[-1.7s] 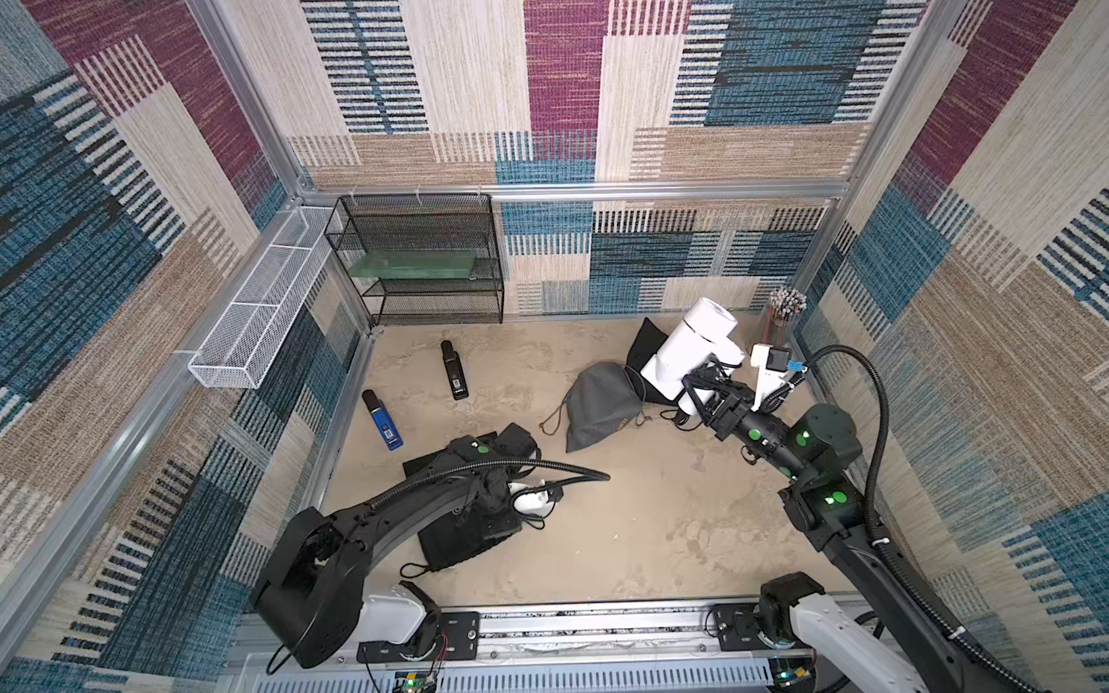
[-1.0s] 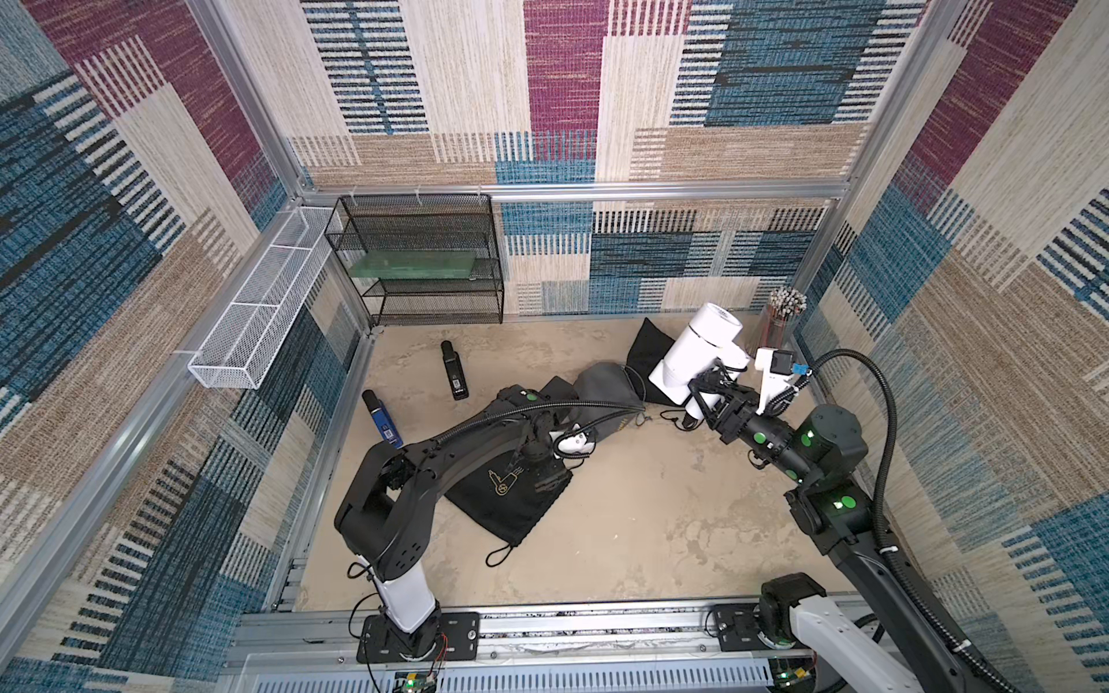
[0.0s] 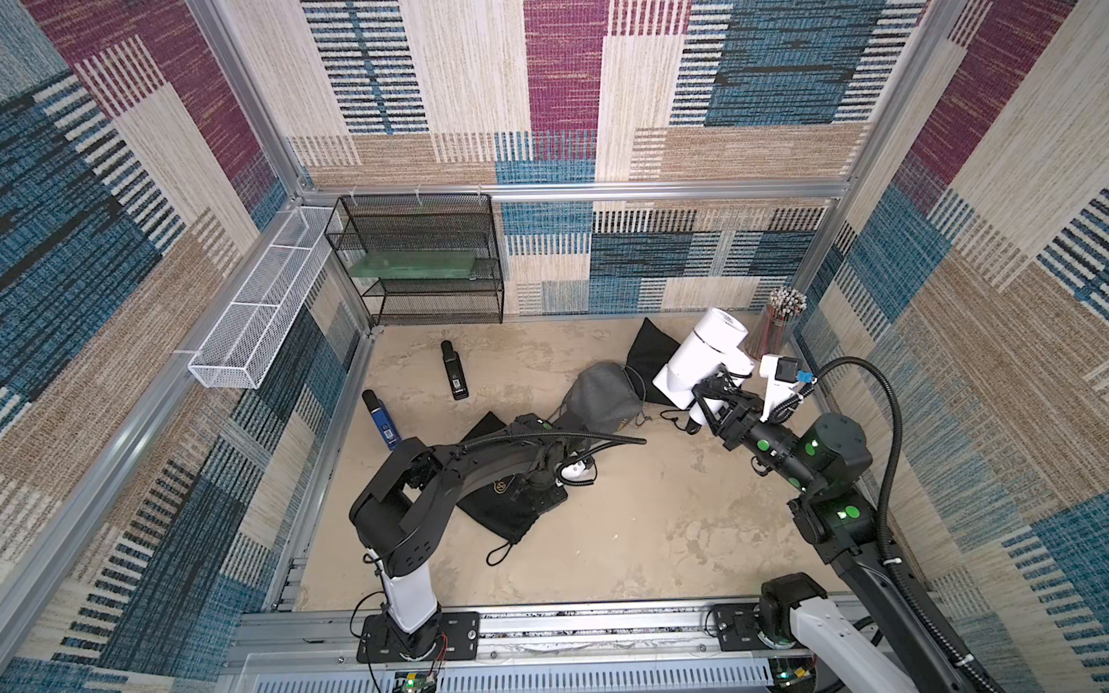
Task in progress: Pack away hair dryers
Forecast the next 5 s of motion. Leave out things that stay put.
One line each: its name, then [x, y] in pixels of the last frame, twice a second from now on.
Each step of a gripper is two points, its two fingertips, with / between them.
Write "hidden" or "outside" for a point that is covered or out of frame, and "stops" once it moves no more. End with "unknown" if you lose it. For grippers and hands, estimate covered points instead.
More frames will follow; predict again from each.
white hair dryer: [704, 362] [705, 363] [706, 365] [707, 367] [707, 367] [707, 367] [708, 367] [707, 375] [655, 443] [615, 480] [585, 483]
black drawstring bag with gold print: [508, 480] [508, 480] [508, 480] [508, 480] [508, 480] [508, 480] [508, 480] [509, 474] [523, 453] [538, 438] [543, 431]
robot's left gripper: [538, 500]/[542, 506] [534, 496]/[545, 514] [537, 504]/[541, 510] [537, 504]/[542, 512] [539, 506]/[543, 512] [538, 502]/[546, 515] [542, 506]/[543, 509] [540, 481]/[541, 482] [551, 444]/[551, 445] [558, 428]/[559, 429] [566, 423]/[566, 424]
robot's right gripper: [695, 387]/[704, 384] [696, 388]/[705, 385] [698, 389]/[707, 386] [697, 391]/[707, 388] [697, 391]/[707, 389] [697, 391]/[707, 389] [696, 392]/[706, 389] [700, 396]/[711, 393] [659, 461]/[667, 456] [615, 503]/[625, 499] [588, 501]/[599, 497]

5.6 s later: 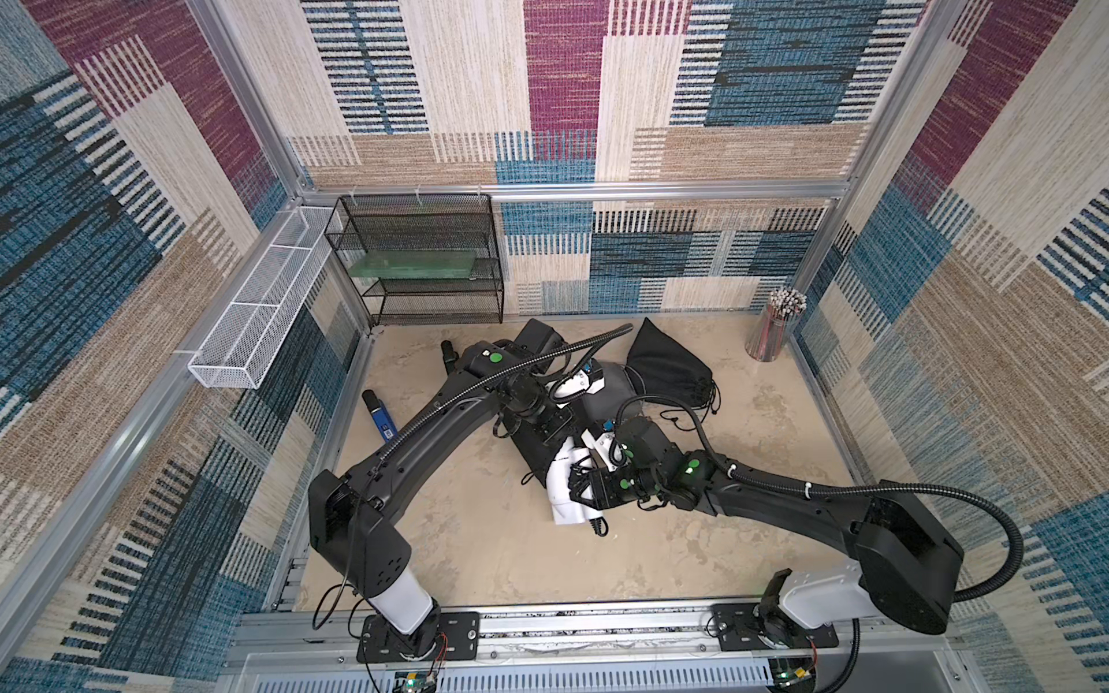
white hair dryer: [574, 480] [565, 479] [565, 481] [559, 480] [559, 473] [559, 474] [557, 474] [559, 466] [566, 459] [567, 437] [582, 433]
black drawstring bag with gold print: [549, 421] [549, 425] [548, 422] [549, 422] [552, 421] [554, 418] [555, 414] [561, 412] [569, 412] [569, 392] [589, 389]
robot's left gripper: [572, 432]/[572, 433] [573, 441]/[574, 441] [575, 427]/[576, 428] [578, 437]/[579, 438] [583, 441]/[583, 441] [576, 458]/[576, 458] [584, 444]/[584, 445] [579, 473]/[579, 473] [571, 475]/[571, 476] [579, 461]/[579, 462] [575, 450]/[575, 450]
robot's right gripper: [571, 496]/[583, 493] [561, 492]/[571, 491] [565, 496]/[574, 496] [562, 493]/[569, 494] [561, 485]/[568, 488] [564, 479]/[571, 481] [556, 489]/[564, 490] [564, 471]/[570, 473] [571, 467]/[576, 470] [566, 443]/[575, 446] [585, 441]/[594, 444]

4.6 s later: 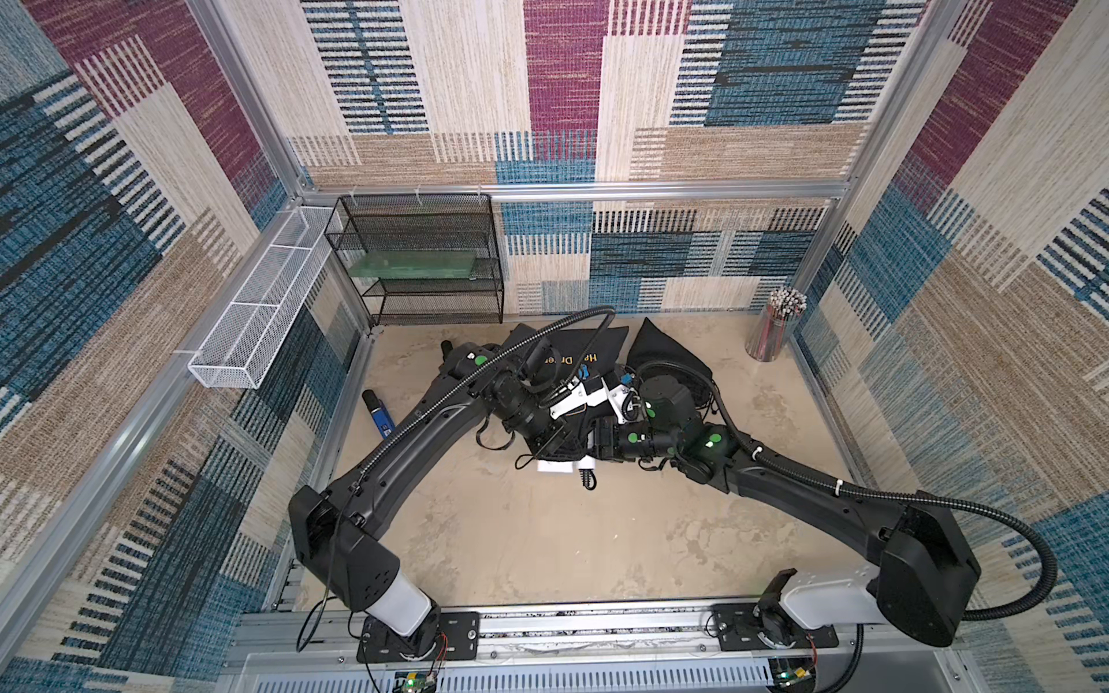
white hair dryer: [567, 431] [586, 433] [589, 432] [592, 432] [592, 430] [588, 427] [587, 426] hidden hidden hidden hidden
black drawstring bag with gold print: [568, 386] [594, 390] [595, 390] [596, 390] [592, 395] [581, 409] [579, 437] [579, 472] [572, 469] stops
robot's left gripper: [582, 456]/[582, 456] [574, 454]/[574, 455] [582, 464]/[583, 464] [581, 454]/[582, 454] [570, 463]/[571, 463] [581, 441]/[582, 441] [595, 412]/[595, 413] [582, 406]/[583, 406] [558, 418]/[558, 418] stops
robot's right gripper: [565, 442]/[574, 444] [586, 441]/[594, 445] [586, 429]/[592, 434] [578, 429]/[587, 433] [595, 433]/[602, 438] [579, 415]/[588, 421] [580, 418]/[594, 426] [583, 422]/[598, 430] [600, 448]/[619, 450] [574, 456]/[598, 452] [559, 440]/[586, 434]

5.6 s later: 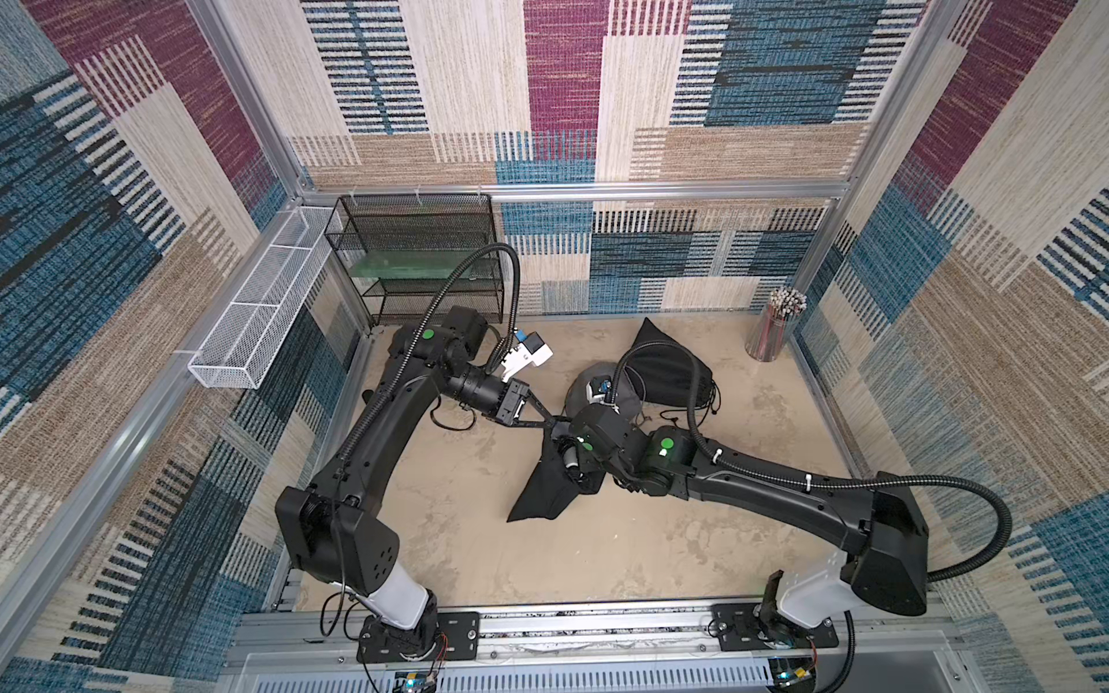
black drawstring bag with gold print: [561, 468] [552, 457] [542, 447] [532, 437] [534, 435] [549, 435] [562, 431] [572, 447] [579, 463] stops
robot's left gripper: [552, 423]/[552, 423] [526, 400]/[526, 400] [530, 394]/[531, 394] [532, 392]/[533, 391] [536, 393]/[537, 393] [536, 389]/[536, 389] [545, 376]/[545, 376] [545, 376]/[557, 376] [533, 424]/[540, 429] [523, 448]/[535, 458] [528, 448]/[539, 457]
robot's right gripper: [583, 435]/[597, 433] [583, 426]/[584, 426] [541, 452]/[558, 445] [533, 457]/[556, 449] [556, 450]/[576, 445] [562, 433]/[565, 432] [585, 424]/[587, 424] [589, 435]/[591, 434] stops

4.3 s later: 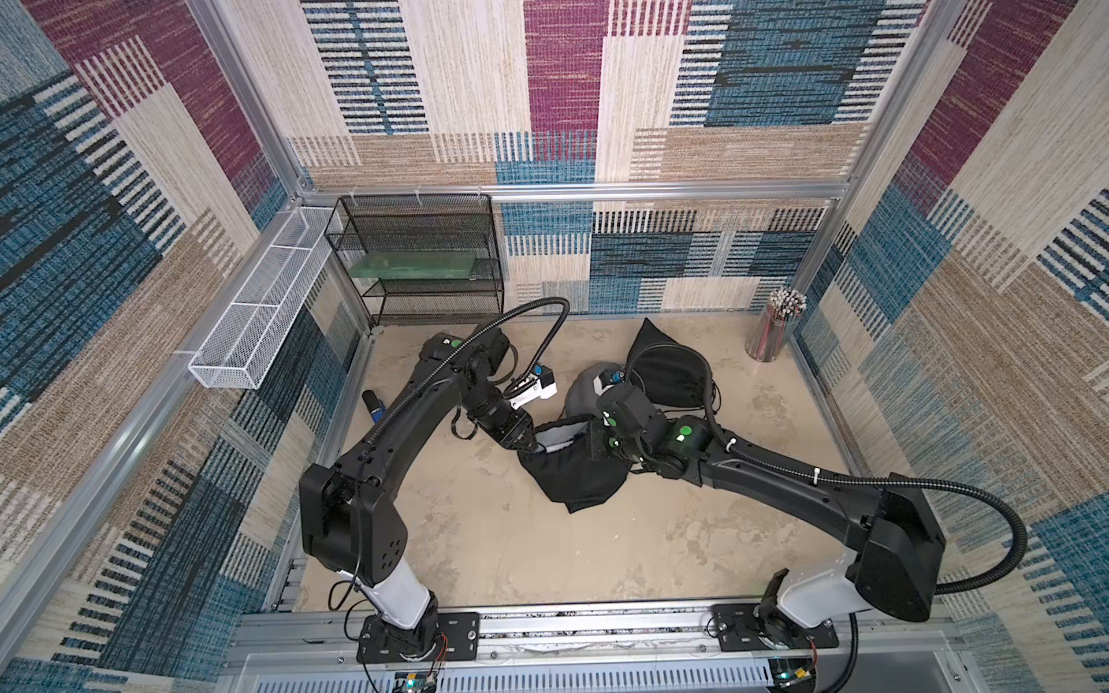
black drawstring bag with gold print: [579, 461] [579, 461] [579, 461] [579, 461] [583, 457] [587, 452] [590, 448] stops
robot's left gripper: [528, 444]/[535, 450] [527, 446]/[538, 455] [526, 448]/[538, 459] [532, 451]/[535, 453] [533, 436]/[534, 436] [560, 368]/[560, 369] [574, 362]/[575, 362] stops
robot's right gripper: [588, 431]/[591, 431] [589, 434]/[592, 433] [589, 434]/[591, 434] [588, 434]/[590, 433] [593, 432]/[595, 432] [621, 421]/[623, 421] [615, 415]/[630, 418] [631, 419]/[647, 421] [642, 417]/[657, 420] [650, 423]/[668, 423] [637, 420]/[652, 416]

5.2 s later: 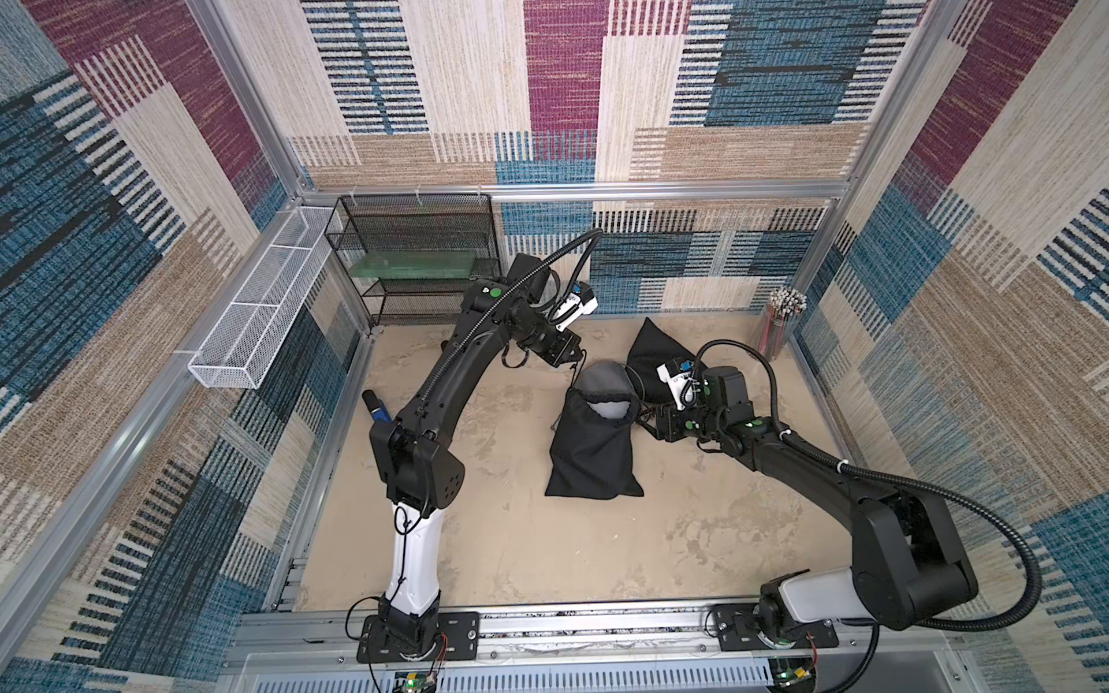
black drawstring bag with gold print: [594, 445] [594, 445] [596, 445] [617, 429] [639, 420] [656, 435] [655, 434] [661, 448] [662, 459] stops
robot's left gripper: [581, 357]/[581, 358] [579, 358]/[580, 358] [575, 359]/[575, 360] [570, 351]/[571, 352] [559, 387]/[560, 388] [536, 424]/[537, 424] [516, 443]/[516, 443] [511, 445]/[511, 446] [527, 410]/[527, 411] [544, 376]/[544, 377] [521, 359]/[538, 375]
robot's right gripper: [636, 417]/[651, 412] [638, 413]/[639, 412] [649, 412]/[651, 412] [671, 381]/[673, 381] [712, 355]/[713, 356] [756, 353]/[757, 354] [782, 360]/[783, 361] [790, 366]/[790, 367] [756, 356]/[757, 357] [671, 372]/[674, 373] [658, 399]/[685, 402]

